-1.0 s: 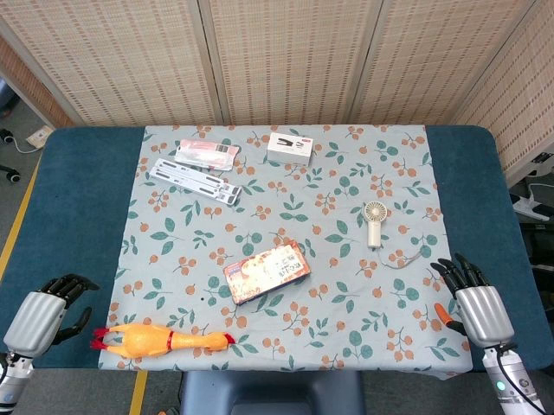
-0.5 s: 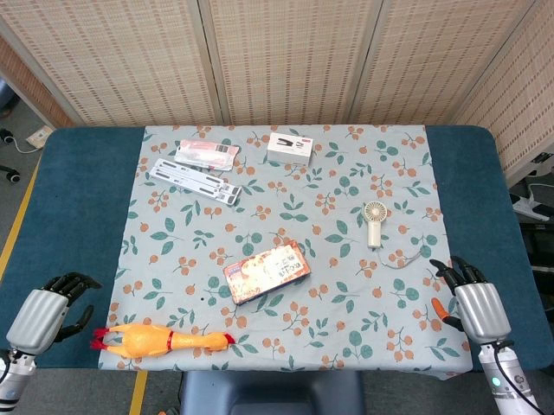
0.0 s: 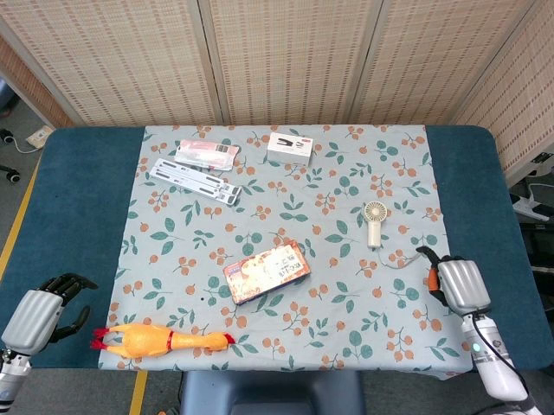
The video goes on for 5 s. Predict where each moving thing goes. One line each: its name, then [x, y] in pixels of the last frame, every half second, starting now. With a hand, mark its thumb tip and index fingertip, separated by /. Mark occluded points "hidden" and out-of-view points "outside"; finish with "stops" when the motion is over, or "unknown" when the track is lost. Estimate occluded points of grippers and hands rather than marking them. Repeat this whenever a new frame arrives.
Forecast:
right robot hand: [433, 269]/[417, 250] [401, 248]/[387, 231] [386, 252]/[374, 225] [388, 250]/[378, 223] [390, 248]/[383, 223] [386, 249]/[379, 224] [382, 248]/[375, 223] [384, 249]/[377, 222] [386, 249]/[379, 222] [387, 248]/[380, 221] [392, 249]/[383, 223]

